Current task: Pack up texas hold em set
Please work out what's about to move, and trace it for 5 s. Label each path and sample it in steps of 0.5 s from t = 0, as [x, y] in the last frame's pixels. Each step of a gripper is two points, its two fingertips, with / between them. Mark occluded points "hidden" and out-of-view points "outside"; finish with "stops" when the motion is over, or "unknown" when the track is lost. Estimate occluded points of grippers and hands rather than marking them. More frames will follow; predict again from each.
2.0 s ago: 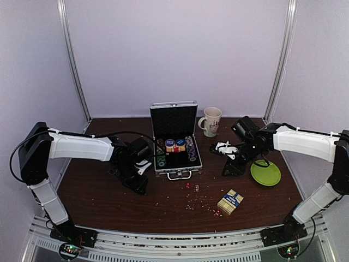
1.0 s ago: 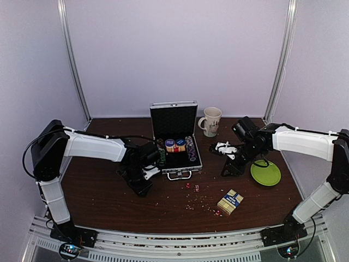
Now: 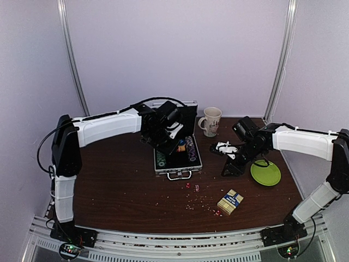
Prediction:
left gripper: [167, 154]/[171, 153] [170, 152]/[174, 151] [170, 154]/[174, 154] [170, 154]/[174, 153] [169, 152]/[174, 151] [166, 156]/[171, 154] [159, 189]/[165, 187] [140, 194]/[146, 192] [136, 193]/[143, 190] stops
right gripper: [222, 175]/[228, 176] [222, 175]/[228, 176] [221, 177]/[227, 178] [221, 178]/[227, 179] [221, 179]/[227, 179] [218, 179]/[225, 179] [211, 180]/[217, 180] [198, 186]/[202, 187] [195, 189]/[199, 192] [194, 188]/[198, 190] [194, 186]/[198, 188]

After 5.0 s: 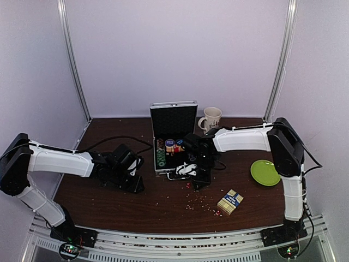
right gripper: [195, 188]/[198, 189] [187, 165]/[190, 167] [175, 154]/[179, 156] [174, 153]/[178, 155] [174, 154]/[179, 156] [185, 155]/[190, 157] [188, 175]/[192, 178] [186, 186]/[190, 188] [185, 181]/[188, 183] [181, 157]/[185, 159] [179, 151]/[183, 152]

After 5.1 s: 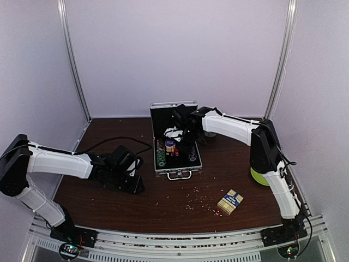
right gripper: [179, 151]/[183, 153] [178, 154]/[182, 156] [188, 167]/[193, 169] [212, 195]/[217, 197] [216, 205]/[220, 207] [216, 210]/[221, 214] [213, 208]/[217, 211] [194, 175]/[198, 177] [182, 154]/[186, 156] stops

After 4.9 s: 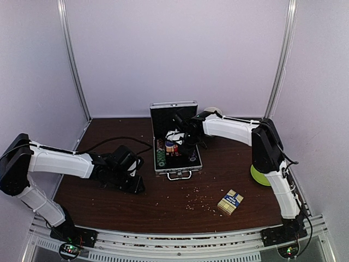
blue and yellow card box: [230, 202] [230, 202] [230, 202] [230, 202] [230, 202] [230, 202] [230, 202] [223, 193] [191, 162] [179, 156] [178, 157]
left gripper: [137, 194]/[145, 191] [137, 194]/[145, 191] [139, 188]/[146, 184] [140, 186]/[148, 181] [140, 186]/[148, 181] [140, 187]/[148, 182] [140, 188]/[147, 183] [138, 190]/[146, 185] [132, 191]/[141, 185] stops
right gripper: [182, 153]/[185, 155] [181, 153]/[186, 156] [207, 172]/[216, 173] [233, 197]/[248, 193] [231, 200]/[248, 204] [224, 196]/[239, 209] [225, 196]/[238, 209] [218, 188]/[230, 200] [189, 157]/[192, 169] [178, 150]/[179, 162] [177, 152]/[178, 164]

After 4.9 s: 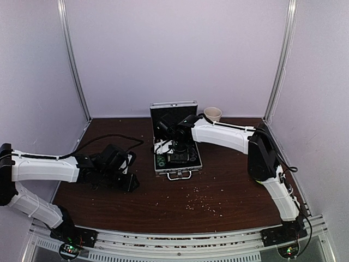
left gripper: [131, 192]/[140, 185] [130, 193]/[139, 186] [133, 186]/[141, 180] [137, 173]/[146, 166] [135, 175]/[143, 168] [136, 176]/[144, 169] [136, 177]/[145, 170] [137, 177]/[145, 170] [139, 171]/[147, 164] [148, 159]/[153, 155] [149, 160]/[154, 156]
right gripper: [177, 152]/[178, 163] [177, 153]/[178, 166] [179, 152]/[180, 165] [180, 146]/[184, 151] [176, 156]/[181, 160] [176, 153]/[181, 157] [175, 154]/[180, 157] [176, 161]/[181, 164] [190, 155]/[195, 158] [202, 161]/[207, 161] [201, 161]/[205, 161]

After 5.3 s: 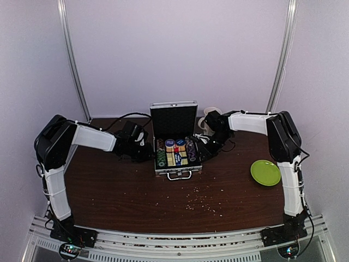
aluminium poker case: [176, 141] [175, 146] [174, 159] [173, 169] [173, 169] [173, 169] [173, 169] [173, 169] [173, 169] [174, 172] [176, 182]
blue and yellow card box: [177, 158] [177, 164] [176, 179] [176, 189] stops
left gripper: [149, 160]/[154, 156] [148, 166]/[154, 162] [145, 181]/[151, 177] [144, 188]/[151, 184] [152, 180]/[158, 178] [161, 183]/[166, 181] [170, 186]/[175, 185] [170, 185]/[176, 183] [162, 160]/[172, 156] [157, 147]/[171, 143] [161, 172]/[177, 169]
right gripper: [200, 160]/[204, 160] [201, 167]/[204, 167] [202, 182]/[206, 182] [205, 190]/[210, 189] [211, 184]/[216, 183] [211, 186]/[216, 185] [211, 188]/[216, 188] [215, 183]/[220, 183] [218, 165]/[226, 167] [216, 155]/[226, 159] [213, 168]/[220, 169]

